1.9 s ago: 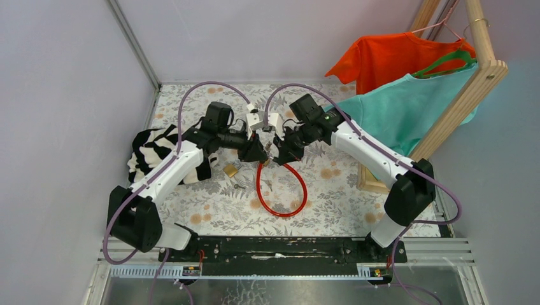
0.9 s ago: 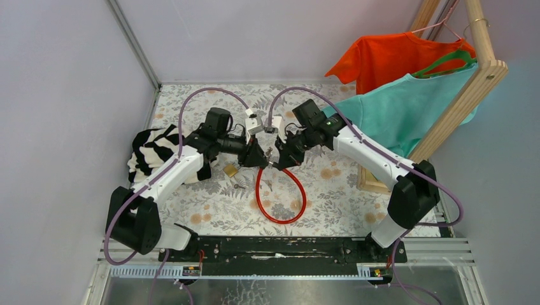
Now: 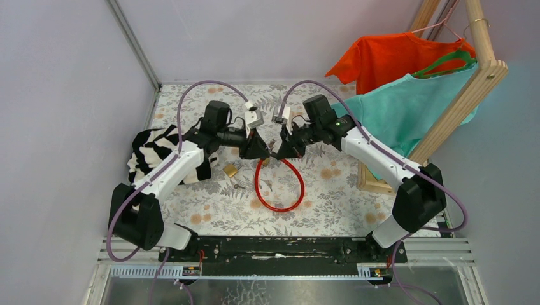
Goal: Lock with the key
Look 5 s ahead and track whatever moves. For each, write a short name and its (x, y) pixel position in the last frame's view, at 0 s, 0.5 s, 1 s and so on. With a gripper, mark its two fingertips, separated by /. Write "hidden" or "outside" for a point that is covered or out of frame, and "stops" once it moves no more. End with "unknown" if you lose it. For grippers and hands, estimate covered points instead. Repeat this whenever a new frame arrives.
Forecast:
silver cable lock keys: (272, 146) (280, 148) (284, 157) (284, 165) (284, 165) (284, 164) (283, 162) (284, 160) (285, 158) (286, 160) (290, 165)
robot's left gripper: (270, 149)/(271, 154) (276, 144)/(277, 150) (280, 158)/(280, 165) (280, 167)/(279, 174) (280, 168)/(280, 175) (278, 167)/(279, 174) (278, 165)/(279, 171) (279, 162)/(280, 168) (280, 162)/(280, 168) (281, 160)/(281, 167) (285, 166)/(285, 173)
robot's right gripper: (277, 156)/(277, 156) (283, 150)/(283, 150) (286, 163)/(286, 163) (286, 172)/(286, 169) (288, 175)/(288, 170) (287, 176)/(287, 168) (285, 174)/(285, 174) (286, 169)/(286, 169) (286, 168)/(286, 168) (285, 168)/(285, 167) (287, 176)/(287, 170)

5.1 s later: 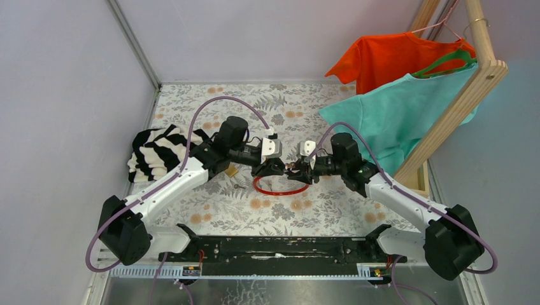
robot's right gripper: (288, 176)/(288, 169) (295, 181)/(297, 165) (295, 169)/(299, 153) (292, 169)/(295, 160) (292, 169)/(294, 163) (291, 169)/(292, 166) (292, 168)/(292, 168) (292, 165)/(292, 165) (294, 165)/(294, 164) (298, 163)/(298, 163) (300, 162)/(300, 162)

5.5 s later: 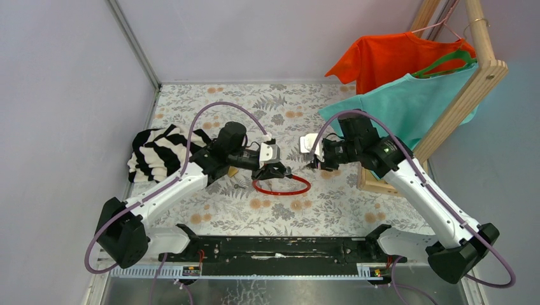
red cable lock: (281, 184) (280, 183) (280, 178) (284, 161) (289, 149) (294, 151) (300, 157) (305, 163) stops
silver cable lock keys: (305, 167) (318, 166) (328, 165) (329, 168) (329, 170) (327, 175) (316, 193) (316, 198) stops
robot's left gripper: (285, 169)/(285, 175) (284, 170)/(284, 176) (277, 161)/(278, 167) (275, 138)/(277, 142) (279, 118)/(283, 120) (279, 121)/(282, 120) (282, 129)/(285, 128) (285, 134)/(291, 133) (265, 106)/(282, 109) (210, 96)/(235, 101) (192, 111)/(218, 117)
robot's right gripper: (306, 165)/(306, 157) (309, 169)/(310, 159) (335, 176)/(340, 167) (342, 183)/(348, 175) (343, 182)/(346, 178) (337, 185)/(337, 185) (320, 199)/(320, 199) (319, 194)/(324, 182) (320, 177)/(333, 158) (315, 151)/(334, 136) (321, 139)/(343, 127)

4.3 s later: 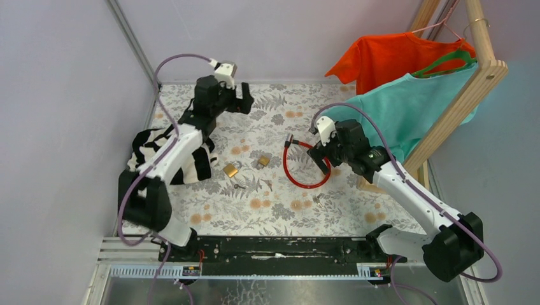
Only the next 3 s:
robot's left gripper: (230, 93)/(252, 97) (198, 105)/(224, 112) (194, 103)/(220, 113) (201, 114)/(225, 124) (204, 117)/(227, 129) stops
robot's right gripper: (317, 161)/(334, 144) (318, 141)/(339, 128) (320, 141)/(341, 127) (324, 146)/(346, 132) (330, 143)/(353, 130) stops

